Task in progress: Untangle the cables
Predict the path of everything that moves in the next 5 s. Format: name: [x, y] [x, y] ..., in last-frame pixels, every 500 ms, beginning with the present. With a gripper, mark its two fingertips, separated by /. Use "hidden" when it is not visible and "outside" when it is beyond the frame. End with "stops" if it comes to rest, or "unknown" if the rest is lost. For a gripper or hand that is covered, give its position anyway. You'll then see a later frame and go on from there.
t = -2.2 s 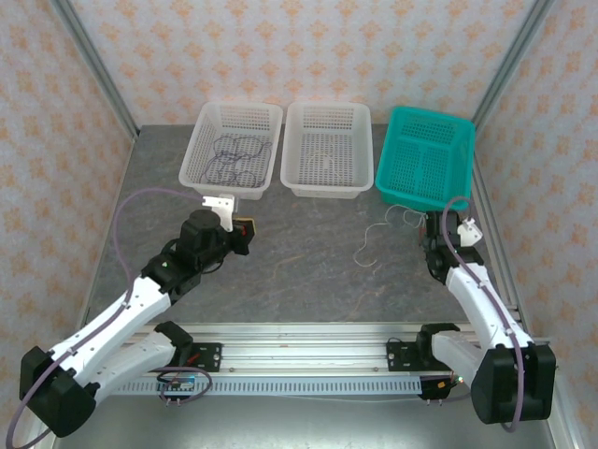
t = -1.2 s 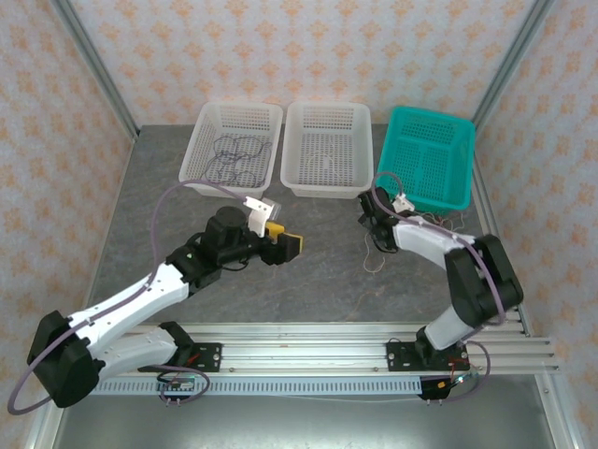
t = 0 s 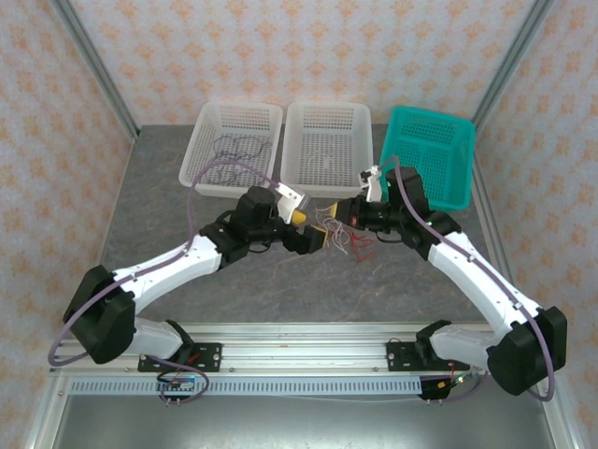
white cable: [335, 231] [324, 240] [314, 236] [302, 241] [304, 244] [324, 244] [343, 243] [349, 238] [344, 226] [343, 229] [332, 244]
white cable: [335, 229] [325, 233] [309, 224] [308, 232] [313, 232] [340, 224] [366, 216] [374, 207] [359, 200] [347, 211] [328, 230]
long red cable: [357, 244] [341, 239] [327, 240] [318, 242] [315, 238] [342, 241] [369, 243] [378, 238] [365, 227] [359, 240] [353, 259]
short red cable: [356, 240] [339, 234] [320, 231] [313, 235] [315, 233] [342, 230] [368, 227] [377, 217] [363, 206] [353, 222] [337, 246]
robot's left gripper: [306, 218]/[327, 233] [310, 202]/[314, 203] [314, 188]/[314, 188] [316, 198]/[316, 198] [317, 204]/[317, 204] [290, 200]/[290, 200] [210, 204]/[210, 204] [248, 212]/[253, 213] [331, 237]/[347, 249] [340, 237]/[340, 237] [308, 250]/[308, 250]
robot's right gripper: [332, 212]/[332, 212] [316, 215]/[316, 215] [337, 198]/[351, 198] [334, 241]/[354, 237] [295, 239]/[311, 230] [303, 224]/[303, 224] [367, 219]/[367, 219] [378, 224]/[378, 224] [363, 214]/[363, 215] [376, 221]/[379, 223] [387, 260]/[387, 260]

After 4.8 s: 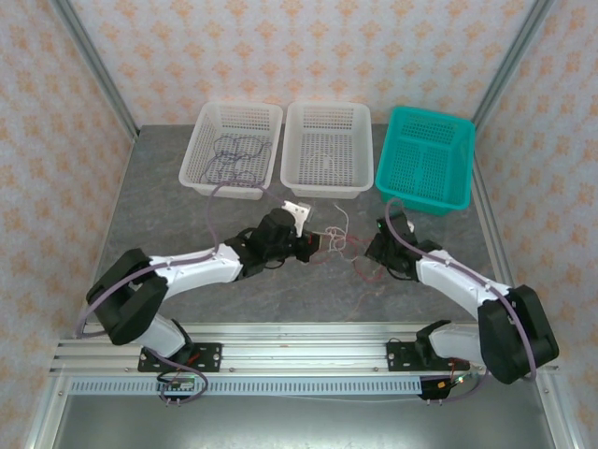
white cable: [336, 243] [325, 245] [315, 246] [310, 248] [312, 252] [307, 244] [287, 241] [264, 239] [253, 240] [257, 235] [264, 228]
white cable: [335, 229] [317, 231] [299, 233] [293, 234] [293, 233] [292, 230] [274, 228] [251, 225] [245, 235] [251, 231] [259, 224]
long red cable: [355, 259] [349, 259] [343, 259] [343, 261] [344, 256] [339, 251] [364, 242] [397, 230] [384, 246] [378, 247] [374, 245]
short red cable: [342, 246] [330, 247] [318, 248] [314, 249] [325, 247] [325, 240] [353, 229] [390, 216] [382, 220] [378, 222] [374, 225]
robot's left gripper: [319, 238]/[320, 238] [295, 246]/[295, 246] [292, 253]/[292, 253] [297, 250]/[297, 250] [298, 247]/[298, 247] [283, 249]/[283, 249] [273, 242]/[273, 242] [241, 242]/[242, 242] [241, 245]/[241, 245] [260, 226]/[260, 226] [265, 216]/[265, 216]
robot's right gripper: [379, 249]/[379, 249] [396, 250]/[396, 250] [341, 238]/[359, 233] [322, 248]/[332, 234] [327, 251]/[329, 249] [329, 237]/[329, 237] [376, 227]/[376, 227] [430, 227]/[430, 227] [413, 236]/[414, 237] [351, 208]/[373, 209] [278, 249]/[298, 239]

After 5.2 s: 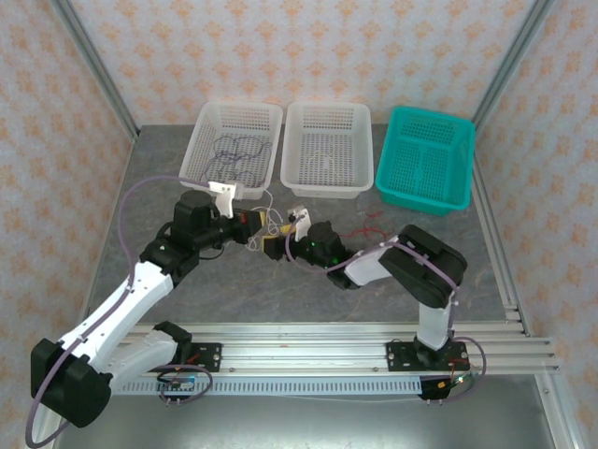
white cable: [267, 225] [290, 209] [356, 195] [366, 179] [328, 166] stops
white cable: [263, 221] [239, 225] [228, 226] [249, 173] [290, 93] [335, 74] [324, 163] stops
long red cable: [372, 244] [372, 244] [372, 244] [372, 244] [372, 244] [372, 244] [372, 244] [372, 244] [372, 244] [370, 245] [366, 255]
robot's left gripper: [264, 215]/[264, 215] [232, 210]/[232, 210] [215, 212]/[215, 212] [244, 189]/[245, 189] [292, 58]/[292, 58] [337, 64]/[337, 64] [291, 101]/[323, 97] [319, 194]/[343, 213] [334, 223]/[353, 241] [345, 245]/[345, 246] [339, 262]/[339, 262]
robot's right gripper: [264, 238]/[281, 229] [310, 214]/[310, 214] [413, 194]/[413, 194] [378, 126]/[378, 126] [355, 146]/[374, 154] [400, 193]/[423, 201] [385, 218]/[411, 226] [377, 226]/[404, 233] [384, 222]/[411, 231] [377, 231]/[400, 239] [371, 217]/[396, 225]

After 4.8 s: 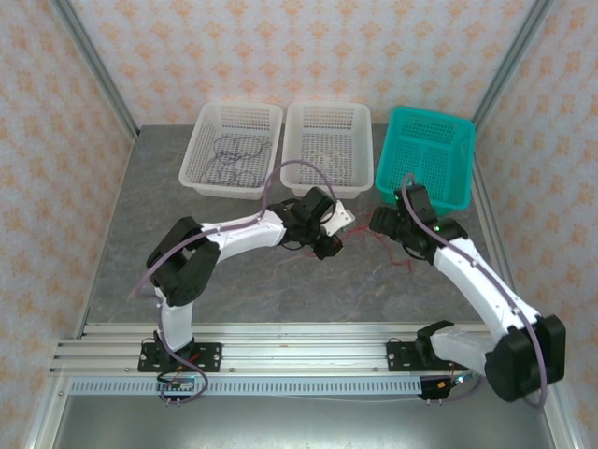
long red cable: [368, 246] [363, 268] [363, 266] [351, 260] [336, 246] [351, 191] [366, 146] [390, 142] [407, 157] [408, 169] [408, 171]
short red cable: [366, 225] [360, 239] [360, 243] [378, 225] [403, 172] [409, 167] [420, 182] stops
robot's left gripper: [340, 248]/[340, 249] [333, 274]/[333, 274] [335, 269]/[335, 269] [321, 267]/[322, 267] [310, 255]/[310, 256] [323, 208]/[323, 208] [341, 165]/[342, 165] [384, 142]/[384, 142] [390, 167]/[404, 166] [353, 140]/[383, 145] [227, 195]/[266, 204]
robot's right gripper: [379, 220]/[404, 229] [368, 229]/[390, 234] [365, 239]/[383, 248] [410, 219]/[410, 219] [440, 178]/[440, 178] [440, 147]/[440, 147] [439, 145]/[456, 166] [467, 177]/[482, 202] [459, 199]/[477, 223] [435, 221]/[457, 241] [413, 229]/[441, 240]

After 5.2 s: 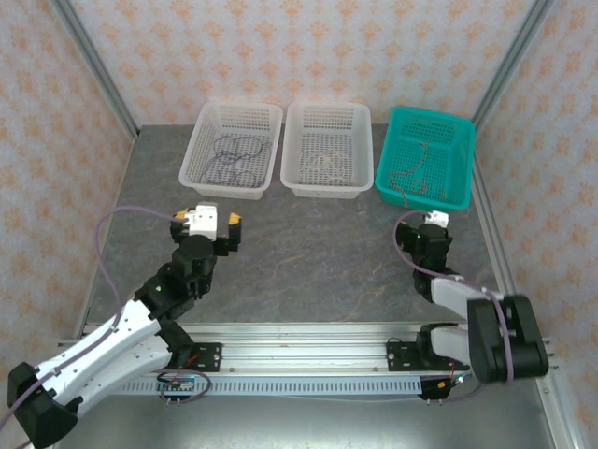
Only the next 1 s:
robot's left gripper: [191, 212]/[231, 215] [165, 224]/[200, 219] [175, 214]/[208, 210]
robot's right gripper: [406, 224]/[436, 233] [414, 206]/[444, 217] [409, 204]/[440, 214]

